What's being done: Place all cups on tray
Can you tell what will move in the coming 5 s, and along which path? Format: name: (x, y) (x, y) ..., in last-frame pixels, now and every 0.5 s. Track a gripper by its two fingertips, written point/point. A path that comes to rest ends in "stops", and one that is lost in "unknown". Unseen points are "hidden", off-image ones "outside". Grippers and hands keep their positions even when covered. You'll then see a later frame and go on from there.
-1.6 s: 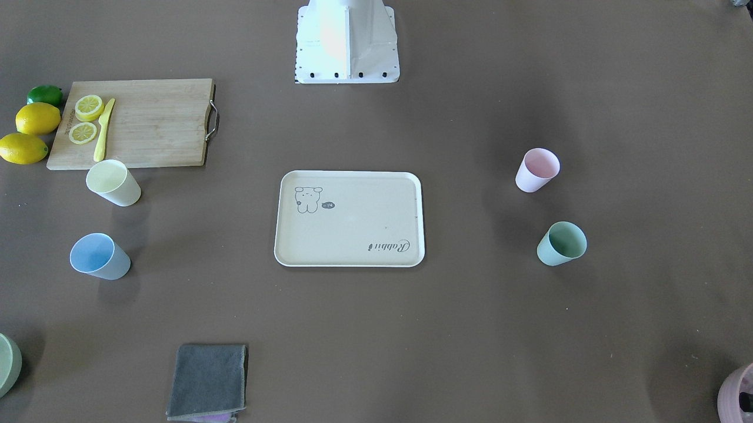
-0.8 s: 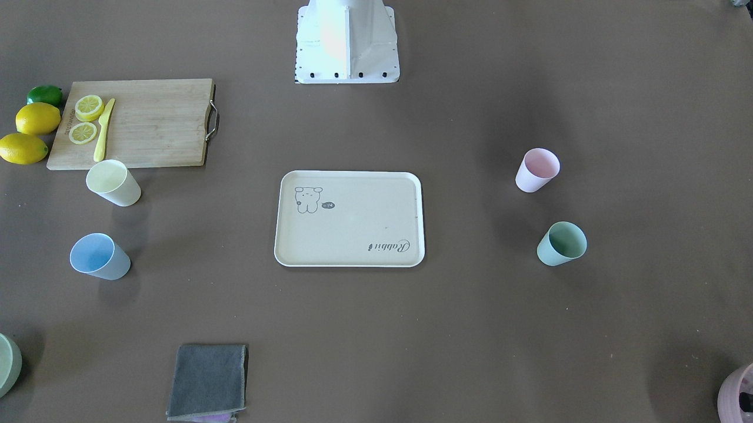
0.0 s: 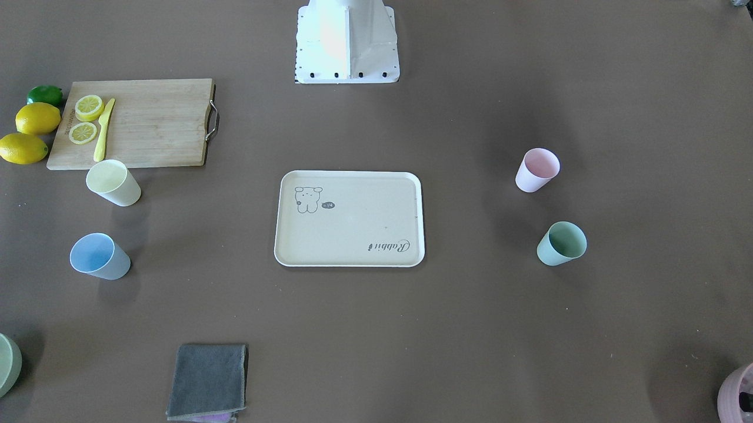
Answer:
green cup: (561, 243) (561, 243) (561, 243) (561, 243) (561, 243) (559, 243) (529, 242) (498, 241) (461, 238) (419, 233) (407, 232)
robot's left gripper: outside outside outside/(730, 185) (682, 215)/(640, 205) (619, 242)/(577, 235) (601, 251)/(570, 245) (576, 246)/(575, 246) (538, 249)/(537, 248) (467, 241)/(466, 240) (426, 231)/(426, 231) (427, 231)/(418, 230)
robot's right gripper: outside outside outside (36, 209)/outside (47, 210)/outside (47, 210)/outside (46, 211)/outside (46, 211)/outside (51, 211)/outside (58, 211)/(4, 218) (59, 210)/(6, 217)

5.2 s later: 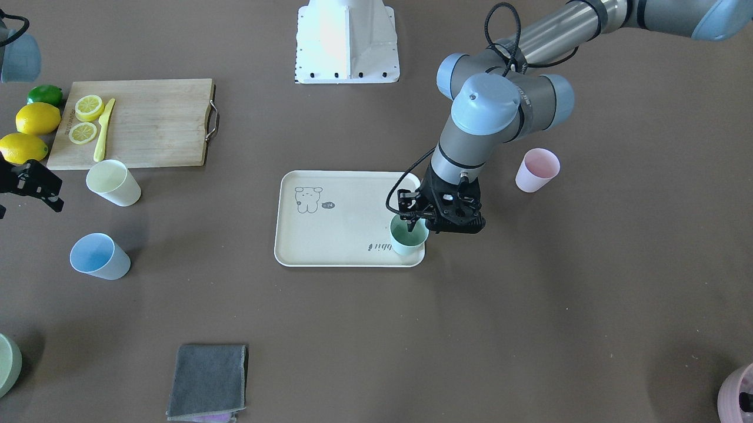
cream cup: (113, 182) (113, 182) (113, 182) (115, 183) (123, 186) (165, 187) (227, 181) (289, 170) (299, 171) stops
robot's left gripper: (429, 231)/(415, 230) (459, 226)/(414, 221) (501, 231)/(453, 224) (505, 233)/(457, 226) (507, 233)/(459, 227) (532, 235)/(484, 228) (595, 235)/(547, 226) (605, 235)/(556, 225) (607, 233)/(559, 224) (621, 209)/(574, 201) (602, 174)/(560, 169)
robot's right gripper: (59, 208)/(5, 214) (67, 193)/(16, 197) (93, 174)/(46, 177) (100, 176)/(61, 179) (100, 188)/(95, 189) (137, 191)/(136, 191) (225, 181)/(223, 181) (278, 168)/(276, 168) (297, 175)/(279, 175) (286, 186)/(242, 184) (209, 212)/(157, 212)

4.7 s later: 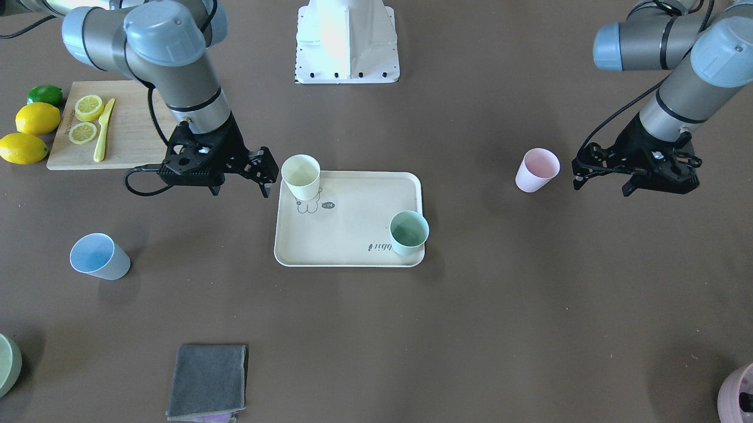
pink cup: (537, 169) (537, 169) (537, 169) (520, 166) (479, 162) (425, 164) (405, 178) stops
blue cup: (100, 256) (100, 256) (100, 256) (100, 256) (100, 256) (100, 256) (100, 256) (100, 256) (100, 256) (111, 256) (133, 255)
robot's left gripper: (621, 195)/(576, 188) (590, 170)/(549, 166) (580, 172)/(549, 168) (548, 165)/(547, 165) (494, 163)/(493, 163) (440, 162)/(438, 162) (420, 176)/(418, 176) (430, 177)/(407, 175) (465, 178)/(421, 173) (491, 187)/(444, 181) (514, 193)/(466, 187)
robot's right gripper: (266, 194)/(220, 193) (176, 217)/(122, 220) (119, 225)/(60, 231) (89, 228)/(27, 235) (67, 244)/(6, 250) (62, 268)/(3, 275) (62, 269)/(5, 276) (72, 263)/(16, 269) (77, 257)/(29, 262) (94, 253)/(67, 255) (102, 253)/(100, 253)

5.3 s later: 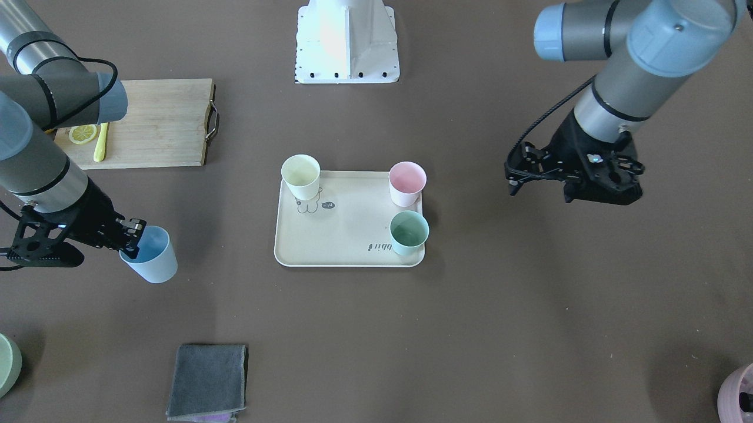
blue cup: (148, 254) (216, 239) (283, 224) (296, 226) (296, 232) stops
robot's left gripper: (563, 199)/(513, 192) (659, 203)/(605, 193) (675, 205)/(621, 195) (676, 205)/(622, 195) (716, 201)/(660, 191) outside outside outside outside stops
robot's right gripper: (134, 254)/(132, 254) (210, 237)/(209, 237) (274, 220)/(272, 220) (291, 226)/(266, 225) (235, 244)/(184, 244) (46, 251)/outside outside outside outside outside outside

